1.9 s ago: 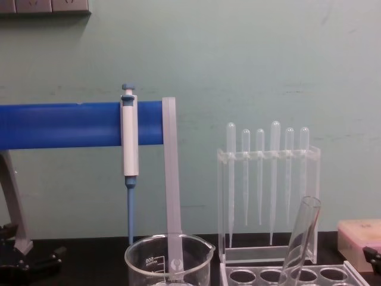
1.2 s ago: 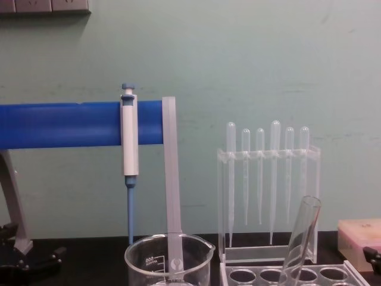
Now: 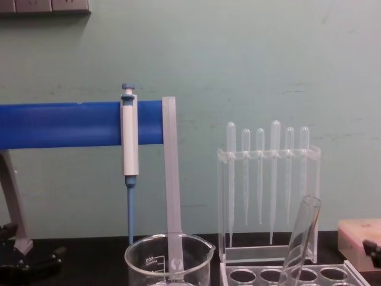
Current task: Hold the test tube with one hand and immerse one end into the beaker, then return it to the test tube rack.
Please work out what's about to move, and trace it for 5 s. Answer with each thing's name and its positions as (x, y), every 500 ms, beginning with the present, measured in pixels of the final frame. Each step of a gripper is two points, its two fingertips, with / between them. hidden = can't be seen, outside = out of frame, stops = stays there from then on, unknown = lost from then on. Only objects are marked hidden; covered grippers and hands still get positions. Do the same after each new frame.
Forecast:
glass test tube: (296, 253) (296, 253) (296, 253) (296, 253) (296, 253) (296, 253) (296, 253) (297, 253) (301, 251) (297, 244) (288, 223)
robot's right gripper: (370, 251)/outside (377, 215)/outside (373, 256)/outside (330, 266)/(338, 218) (296, 248)/(308, 206) (284, 248)/(299, 208) (276, 245)/(292, 207) (278, 238)/(290, 210) (284, 229)/(289, 218) (283, 219)/(287, 211) (270, 192)/(274, 185)

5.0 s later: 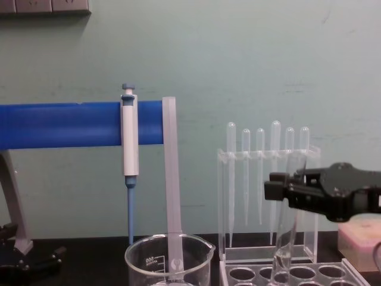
glass test tube: (288, 223) (284, 201) (265, 161) (207, 138) (179, 166) (177, 205) (175, 228) (175, 234) stops
robot's right gripper: (270, 192)/(274, 185) (267, 160)/(271, 155) (249, 119)/(253, 115) (189, 93)/(193, 89) (158, 121)/(164, 117) (156, 172)/(161, 166) (153, 199)/(158, 191) (155, 207)/(160, 199) stops

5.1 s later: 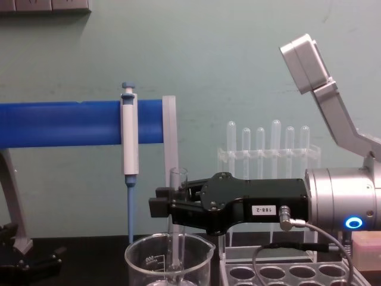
glass test tube: (176, 235) (176, 235) (176, 235) (176, 235) (176, 235) (176, 235) (176, 235) (176, 235) (176, 217) (179, 184) (184, 147)
robot's right gripper: (155, 206)/(160, 198) (155, 206)/(160, 198) (155, 207)/(160, 198) (155, 207)/(160, 198) (155, 207)/(160, 198) (155, 207)/(160, 198) (155, 207)/(160, 198) (155, 207)/(160, 198) (153, 190)/(158, 182) (153, 146)/(157, 139) (157, 99)/(162, 93)

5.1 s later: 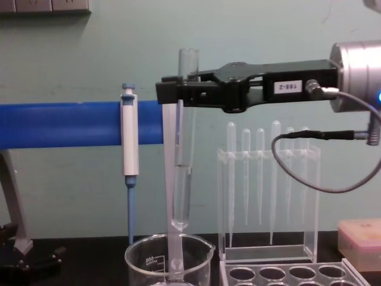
glass test tube: (185, 139) (236, 144) (280, 168) (290, 193) (290, 207) (287, 215) (287, 228) (284, 239) (283, 248) (286, 253) (291, 255)
robot's right gripper: (161, 94)/(166, 89) (212, 94)/(215, 88) (263, 123)/(265, 116) (269, 154)/(271, 145) (271, 167)/(273, 158) (268, 173)/(270, 164) (268, 189)/(271, 180) (263, 209)/(266, 200) (263, 225)/(265, 214) (262, 229)/(265, 218) (257, 237)/(265, 208)

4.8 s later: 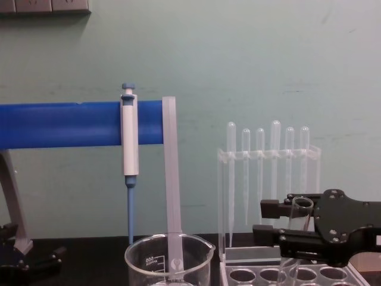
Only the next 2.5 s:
robot's right gripper: (259, 233)/(265, 213) (253, 224)/(265, 182) (261, 165)/(286, 125) (306, 149)/(349, 126) (300, 208)/(342, 192) (297, 210)/(337, 194)

